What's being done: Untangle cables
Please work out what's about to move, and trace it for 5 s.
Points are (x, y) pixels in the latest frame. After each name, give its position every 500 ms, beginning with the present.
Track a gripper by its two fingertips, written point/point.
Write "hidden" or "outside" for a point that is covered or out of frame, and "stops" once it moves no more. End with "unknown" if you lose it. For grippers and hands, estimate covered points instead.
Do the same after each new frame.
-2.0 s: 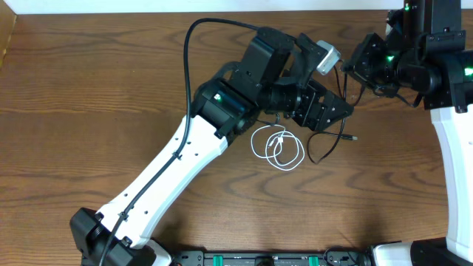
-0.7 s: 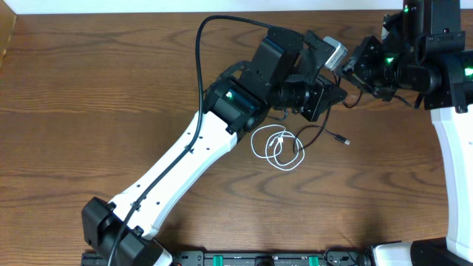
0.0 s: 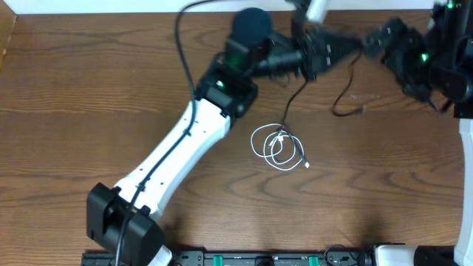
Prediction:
loose black USB cable: (321, 98) (285, 44) (192, 41) (178, 44) (163, 47) (147, 54) (122, 78) (111, 86) stops
robot's left gripper: (356, 35)/(357, 36) outside outside outside outside (109, 1)/(110, 0) (29, 76)/(60, 56) (42, 87)/(75, 68) (43, 107)/(73, 89) (47, 133)/(71, 117) (58, 125)/(63, 123)
robot's right gripper: (363, 47)/(396, 76) (357, 66)/(393, 92) (357, 68)/(394, 91) (357, 66)/(394, 90) (357, 66)/(394, 90) (357, 68)/(394, 91) (357, 68)/(394, 91) (357, 73)/(394, 95) (347, 75)/(386, 94) (343, 76)/(382, 95) (343, 75)/(382, 94)

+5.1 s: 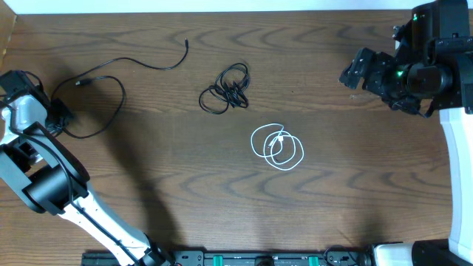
loose black USB cable: (109, 87) (103, 61) (96, 56) (92, 59) stops
robot's left gripper: (59, 124)/(61, 123) (21, 43)/(24, 42) (2, 71)/(38, 55) (57, 87)/(89, 71) (136, 77)/(163, 64) (187, 106)/(216, 97) (201, 115)/(232, 108) (184, 126)/(218, 121) (181, 141)/(215, 135) (176, 114)/(213, 111) (164, 118)/(203, 113)
robot's right gripper: (343, 75)/(382, 94) (343, 75)/(382, 93) (343, 77)/(382, 95) (343, 83)/(383, 101) (343, 88)/(384, 103) (322, 109)/(363, 120) (303, 124)/(341, 132) (298, 122)/(335, 129) (284, 122)/(320, 126) (282, 115)/(319, 119) (267, 109)/(302, 112)

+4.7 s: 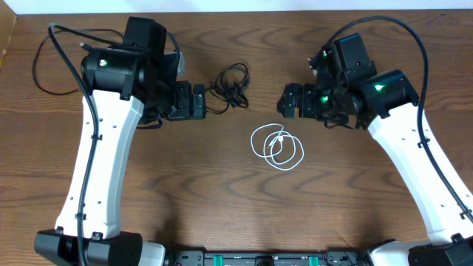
white USB cable: (278, 146) (278, 146) (278, 146) (278, 146) (278, 146) (278, 146) (278, 146) (278, 146) (278, 147) (280, 144) (282, 123)
robot's left gripper: (165, 114)/(204, 111) (159, 131)/(199, 127) (184, 122)/(221, 118) (236, 130)/(272, 130) (251, 141)/(280, 141) (265, 151)/(282, 151) (269, 149)/(282, 150) (270, 148)/(280, 149) (274, 149)/(276, 149) (281, 134)/(283, 135) (280, 109)/(282, 109)
robot's right gripper: (278, 105)/(314, 110) (264, 115)/(300, 115) (310, 106)/(346, 116) (342, 106)/(378, 122) (342, 107)/(379, 123) (342, 108)/(379, 124) (342, 110)/(379, 127) (342, 111)/(379, 127) (342, 111)/(379, 127) (342, 111)/(379, 127) (332, 113)/(369, 127)

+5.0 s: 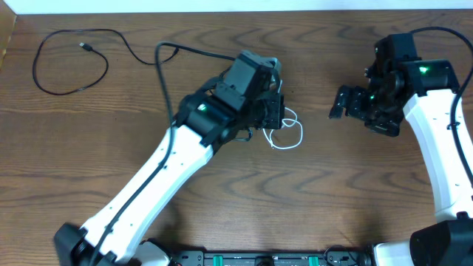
white USB cable: (282, 123) (277, 122) (271, 148) (270, 153) (270, 153) (270, 153) (270, 153) (270, 153) (270, 153) (270, 143) (270, 132)
robot's left gripper: (280, 109)/(282, 109) (274, 109)/(276, 110) (270, 136)/(272, 136) (266, 146)/(292, 147) (246, 127)/(271, 125) (245, 128)/(268, 120) (256, 135)/(273, 125) (264, 137)/(276, 131) (264, 137)/(275, 131) (268, 134)/(269, 133) (279, 100)/(280, 100)

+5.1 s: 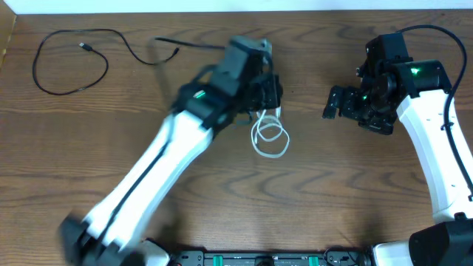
white USB cable: (270, 129) (259, 131) (260, 135) (276, 138) (282, 137) (280, 133) (283, 126) (288, 120) (293, 122) (309, 130) (303, 132)
robot's left gripper: (280, 86)/(281, 86) (262, 80)/(264, 80) (265, 98)/(266, 98) (292, 104)/(293, 105) (295, 100)/(296, 101) (292, 97)/(293, 97) (301, 81)/(303, 81) (306, 76)/(307, 76) (277, 97)/(290, 93) (249, 113)/(274, 108) (253, 121)/(278, 117)
robot's right gripper: (325, 113)/(363, 125) (323, 113)/(360, 125) (321, 113)/(358, 124) (316, 111)/(352, 122) (302, 113)/(335, 120) (281, 116)/(310, 114) (272, 116)/(299, 110) (284, 107)/(285, 107) (302, 106)/(302, 106) (306, 105)/(306, 105) (296, 104)/(296, 104)

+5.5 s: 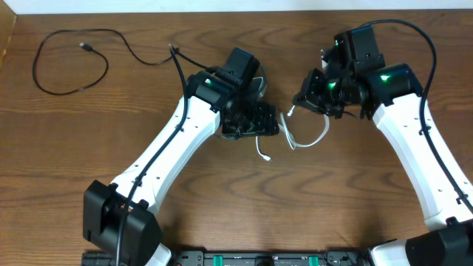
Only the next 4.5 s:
white USB cable: (291, 132) (283, 134) (282, 134) (282, 134) (282, 134) (282, 134) (282, 133) (281, 127) (281, 117) (276, 113)
robot's left gripper: (255, 133)/(279, 132) (259, 132)/(281, 136) (254, 118)/(277, 121) (260, 110)/(282, 114) (256, 113)/(275, 118) (261, 115)/(274, 118) (263, 118)/(271, 120) (272, 116)/(273, 117) (278, 83)/(279, 84) (272, 80)/(273, 80)
robot's right gripper: (295, 99)/(295, 99) (299, 98)/(299, 98) (309, 102)/(309, 102) (310, 103)/(310, 103) (310, 103)/(310, 103) (310, 104)/(310, 104) (310, 104)/(310, 104) (314, 102)/(326, 108) (318, 98)/(351, 113) (312, 101)/(347, 114)

